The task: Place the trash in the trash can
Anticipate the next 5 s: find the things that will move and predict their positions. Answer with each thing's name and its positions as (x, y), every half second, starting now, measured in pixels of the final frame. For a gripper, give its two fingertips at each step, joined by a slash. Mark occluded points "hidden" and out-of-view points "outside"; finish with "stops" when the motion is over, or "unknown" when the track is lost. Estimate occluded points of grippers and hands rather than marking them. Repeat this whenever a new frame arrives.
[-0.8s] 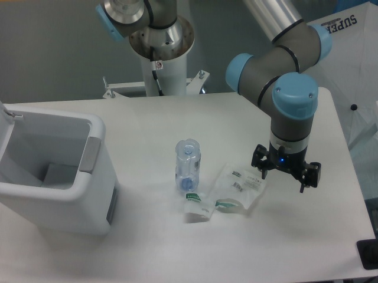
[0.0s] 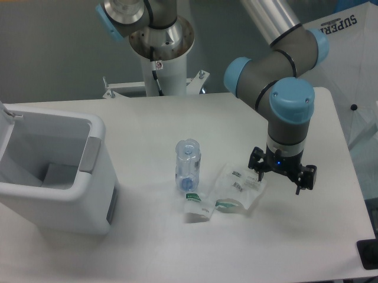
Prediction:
white plastic wrapper: (228, 193) (228, 193) (228, 193) (228, 193) (225, 194) (221, 198) (224, 202) (233, 209) (238, 223) (209, 209) (138, 183)
gripper: (298, 192)/(263, 179) (291, 201)/(257, 188) (274, 213)/(243, 198) (259, 210)/(230, 193) (248, 210)/(221, 193) (230, 198)/(230, 198) (233, 197)/(233, 197) (249, 201)/(249, 201) (258, 219)/(258, 219) (238, 207)/(238, 207) (161, 188)/(161, 188)

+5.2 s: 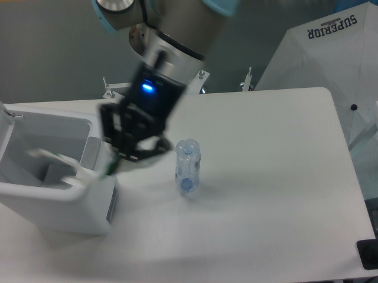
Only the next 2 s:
white plastic wrapper: (92, 167) (59, 165) (38, 169) (44, 179) (45, 180)
gripper: (105, 170)/(105, 170) (25, 145)/(25, 145) (37, 163)/(1, 127) (76, 171)/(37, 138) (179, 189)/(137, 165)

